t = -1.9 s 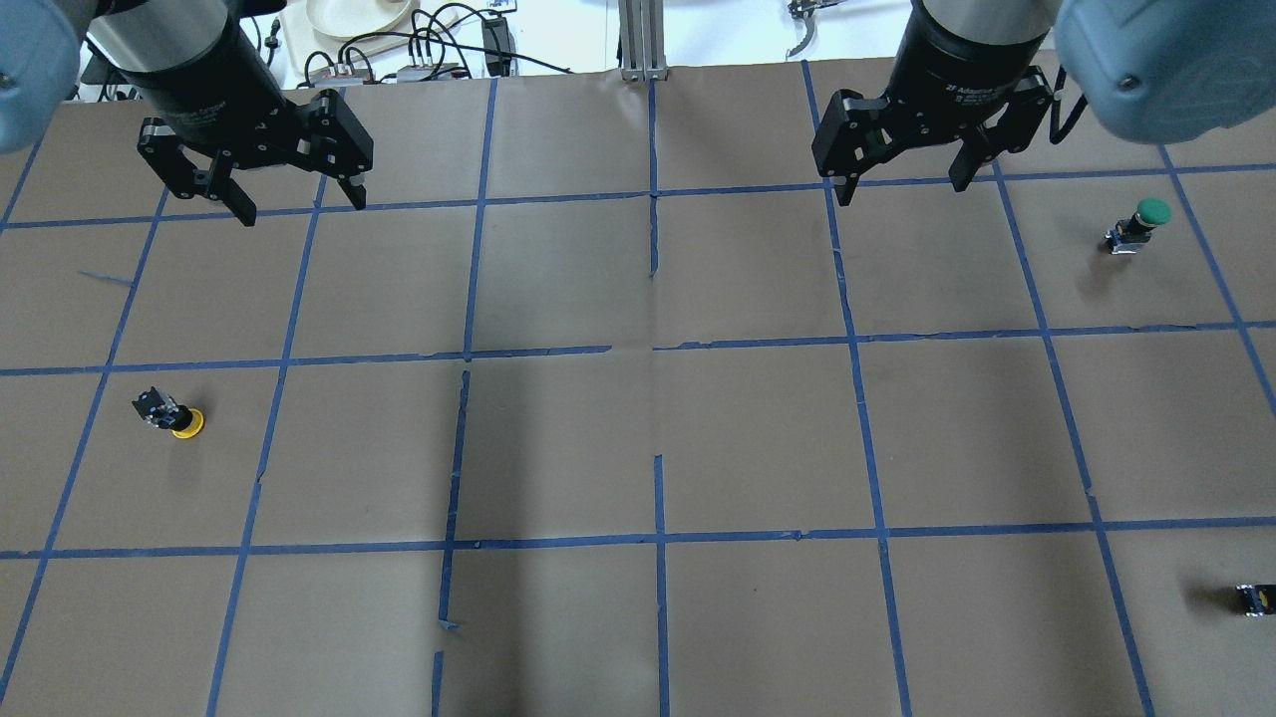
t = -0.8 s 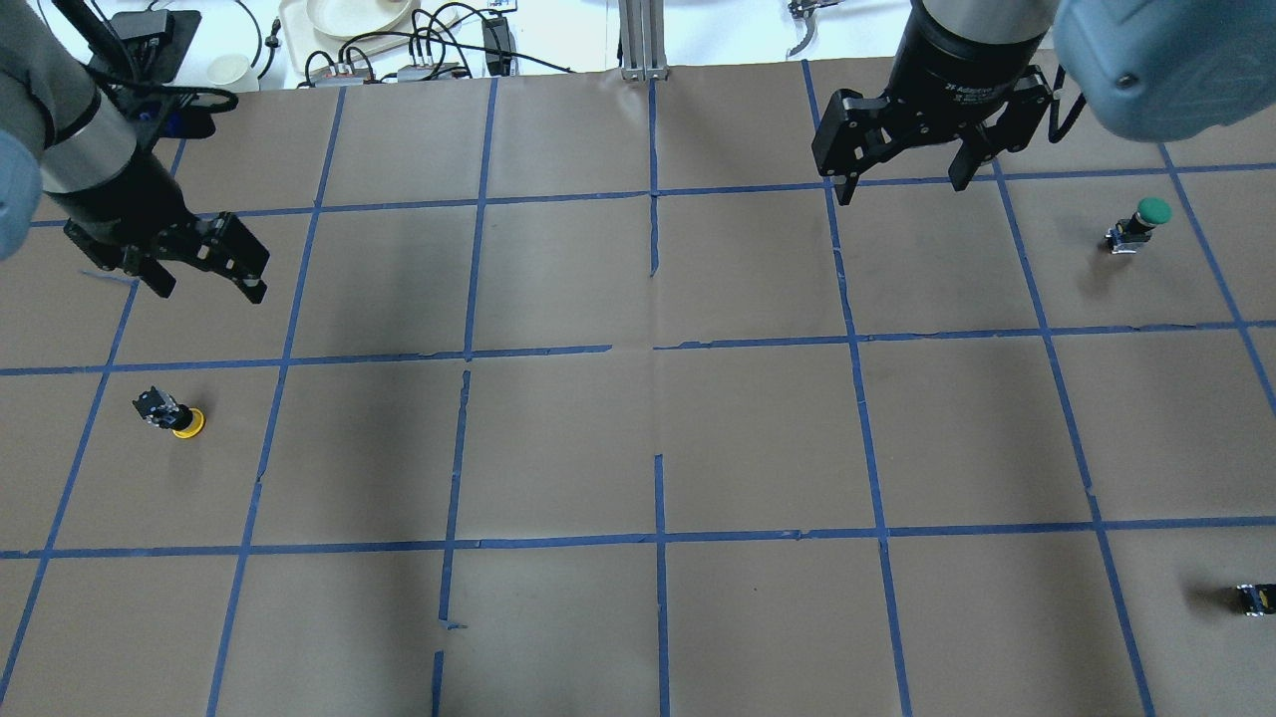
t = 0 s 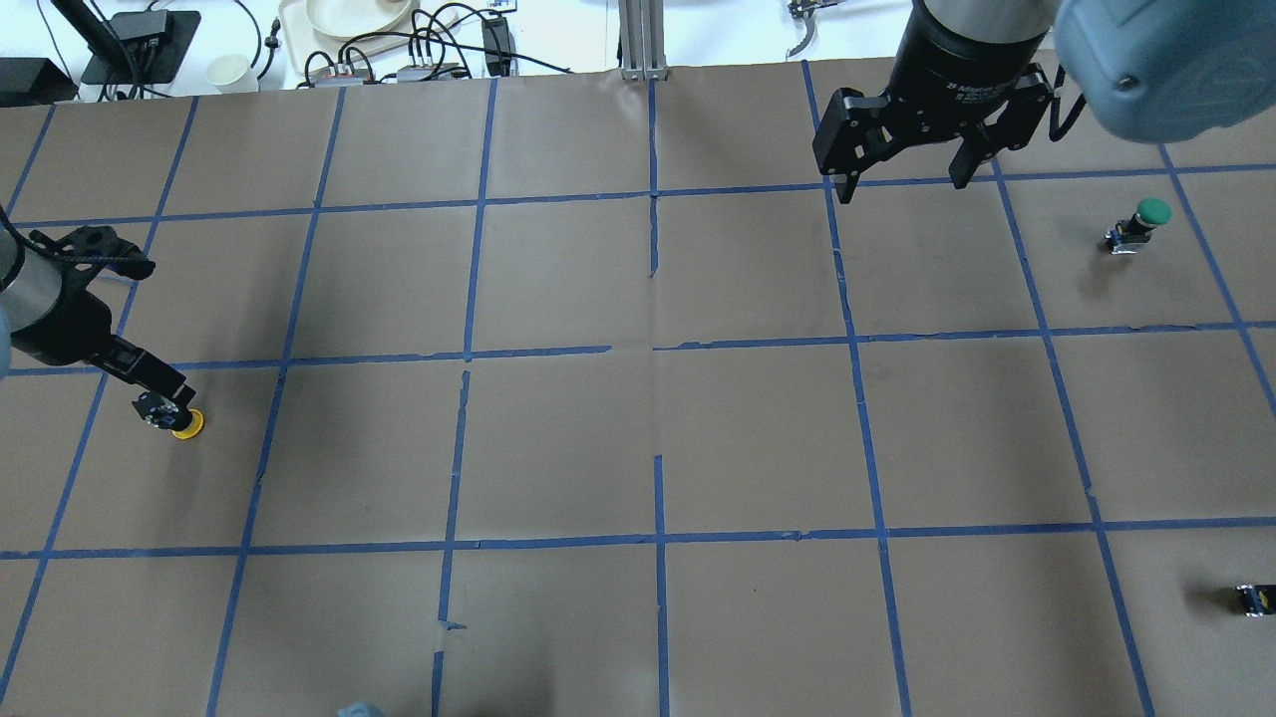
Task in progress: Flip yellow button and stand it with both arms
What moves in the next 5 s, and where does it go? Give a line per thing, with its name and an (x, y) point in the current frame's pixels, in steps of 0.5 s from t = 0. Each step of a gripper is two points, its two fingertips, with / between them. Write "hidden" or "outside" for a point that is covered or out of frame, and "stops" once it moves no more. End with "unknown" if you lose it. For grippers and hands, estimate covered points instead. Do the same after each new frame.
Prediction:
yellow push button: (169, 414) (169, 414) (169, 414) (169, 416) (185, 387) (258, 345) (364, 284) (482, 230) (597, 210) (619, 207) (624, 204)
robot's left gripper: (128, 371)/(184, 396) (125, 385)/(170, 419) (139, 390)/(177, 423) (152, 406)/(170, 425) (160, 380)/(178, 396) (233, 343)/(248, 347) (334, 284)/(333, 268) (478, 240)/(471, 213) (592, 224)/(584, 194) (610, 224)/(602, 194) (611, 222)/(602, 191)
robot's right gripper: (846, 194)/(951, 181) (843, 185)/(948, 172) (842, 183)/(947, 171) (841, 184)/(946, 171) (841, 184)/(946, 172) (841, 184)/(946, 172) (844, 179)/(948, 171) (847, 158)/(932, 199) (795, 150)/(858, 241) (752, 119)/(799, 232) (653, 126)/(701, 237)

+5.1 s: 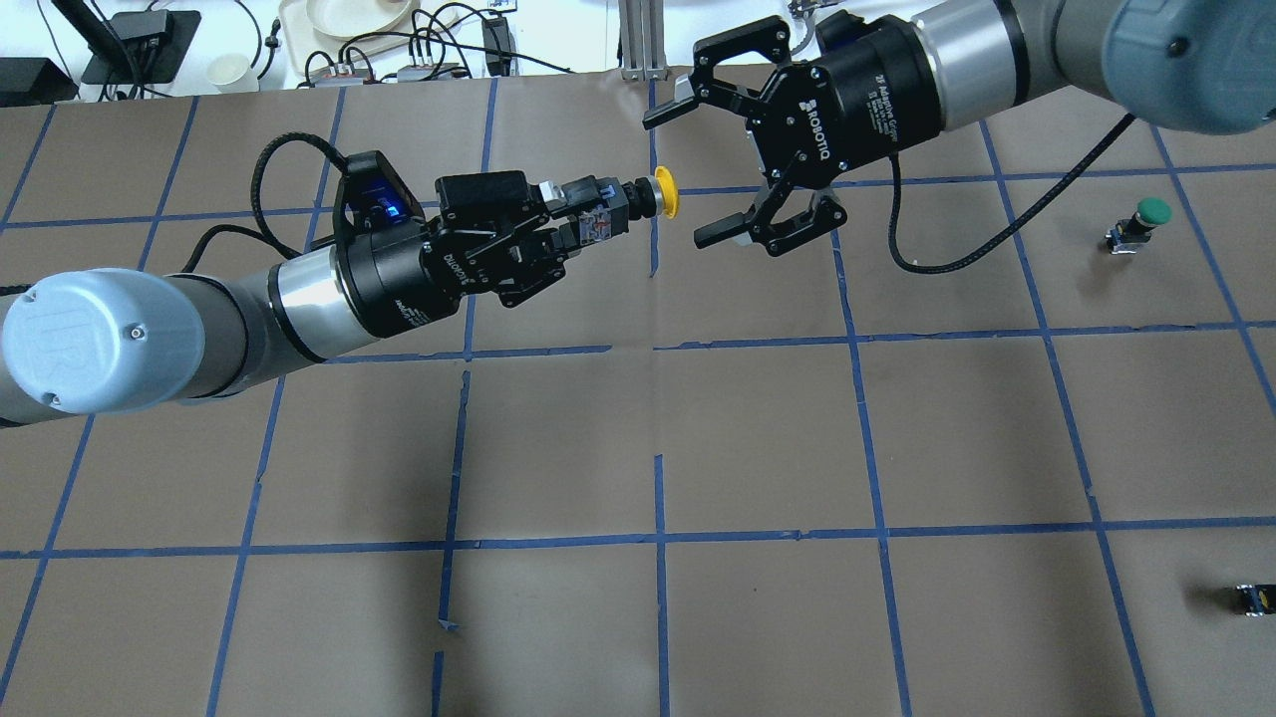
yellow push button: (624, 203) (653, 196) (662, 191) (658, 187) (658, 187) (660, 185) (669, 178) (678, 171) (750, 194) (885, 245) (995, 308)
robot's left gripper: (612, 222)/(603, 191) (640, 214)/(631, 182) (646, 207)/(636, 175) (642, 203)/(632, 171) (642, 203)/(633, 171) (642, 203)/(633, 171) (642, 203)/(633, 171) (638, 219)/(619, 161) (610, 214)/(586, 137) (544, 207)/(533, 130) (493, 246)/(500, 185)
robot's right gripper: (643, 129)/(691, 238) (637, 140)/(683, 237) (645, 160)/(677, 227) (660, 153)/(689, 217) (661, 159)/(682, 206) (662, 154)/(683, 201) (663, 151)/(684, 198) (664, 149)/(685, 197) (765, 145)/(787, 187) (881, 209)/(914, 228) (980, 282)/(1012, 275)

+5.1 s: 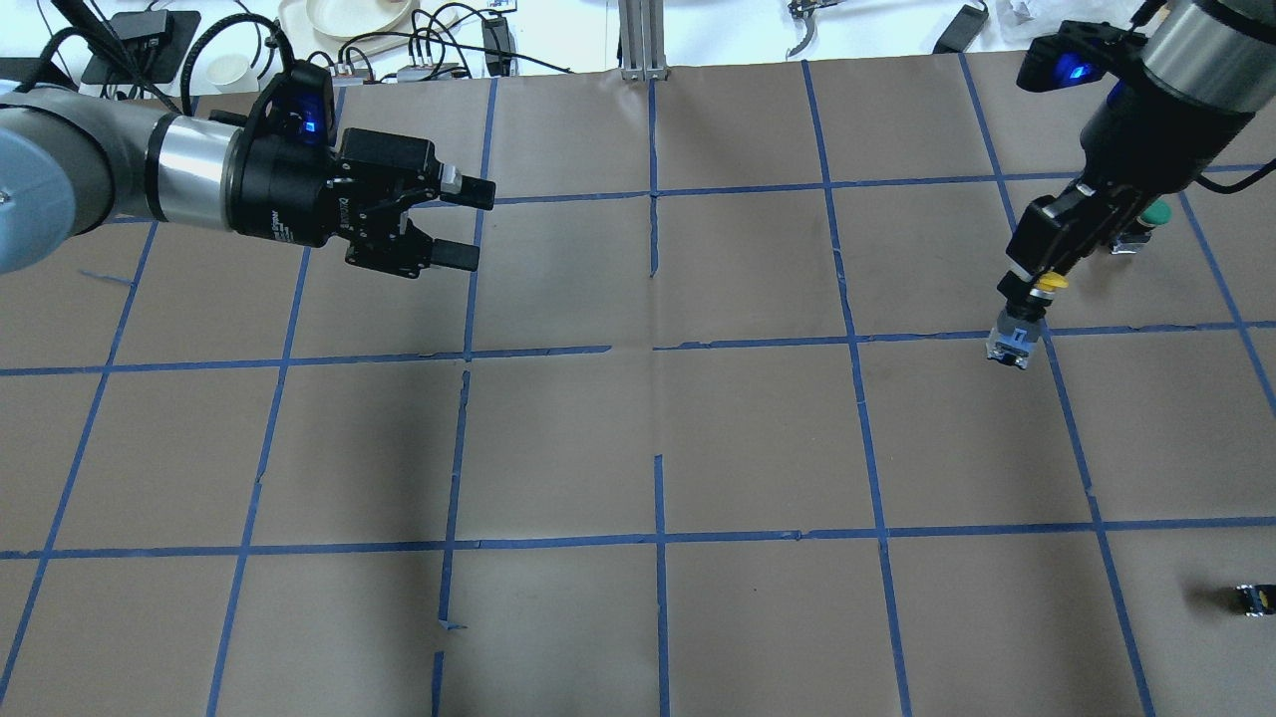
yellow push button: (1023, 325) (1120, 336) (1196, 357) (1199, 375) (1187, 381) (1201, 398) stops
robot's left gripper: (481, 259)/(497, 201) (397, 305)/(453, 263) (293, 312)/(382, 295) (251, 269)/(354, 268) (245, 268)/(350, 265) (254, 251)/(359, 240) (233, 238)/(340, 225) stops
robot's right gripper: (1008, 294)/(1037, 283) (1116, 307)/(1129, 281) (1197, 353)/(1198, 322) (1209, 386)/(1202, 353) (1192, 388)/(1181, 355) (1202, 406)/(1194, 373) (1210, 406)/(1204, 362) (1249, 381)/(1244, 305) (1220, 297)/(1227, 224) (1136, 233)/(1171, 173) (1034, 217)/(1115, 178)

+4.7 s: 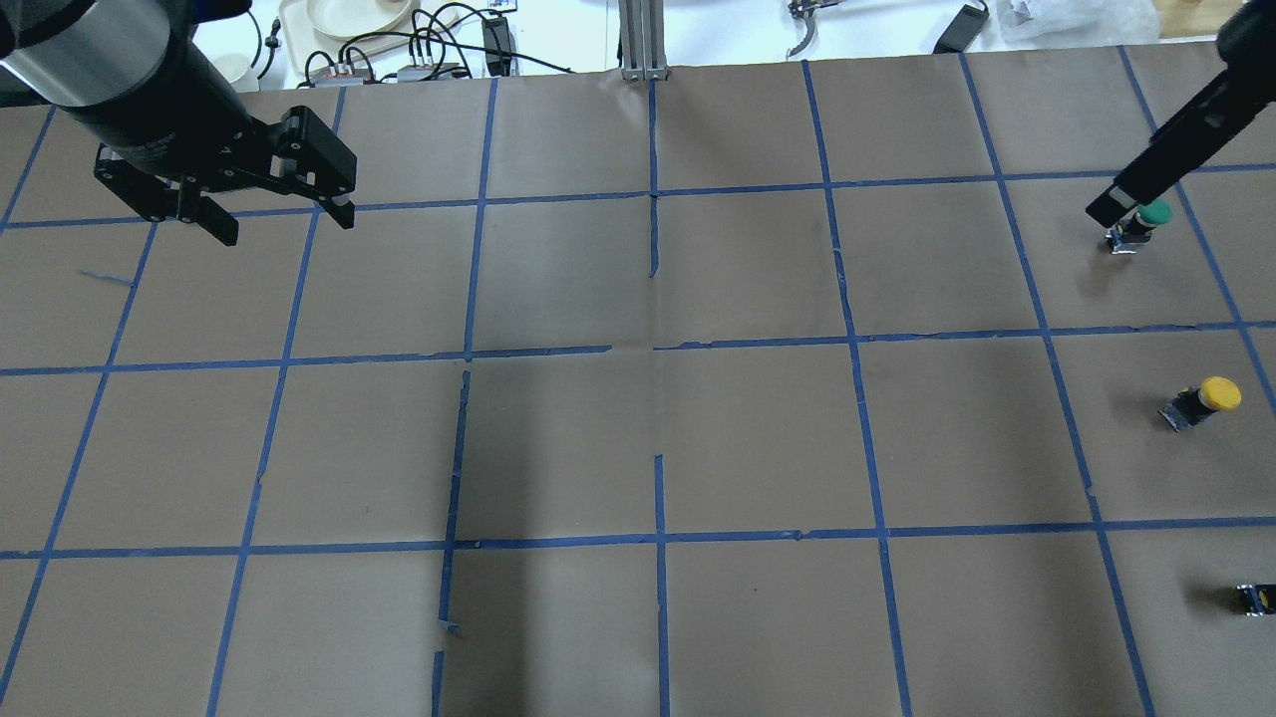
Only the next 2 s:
robot's right gripper: (1095, 216)/(1149, 168) (986, 233)/(1086, 203) (926, 246)/(1043, 237) (904, 249)/(1019, 242) (901, 248)/(1016, 241)

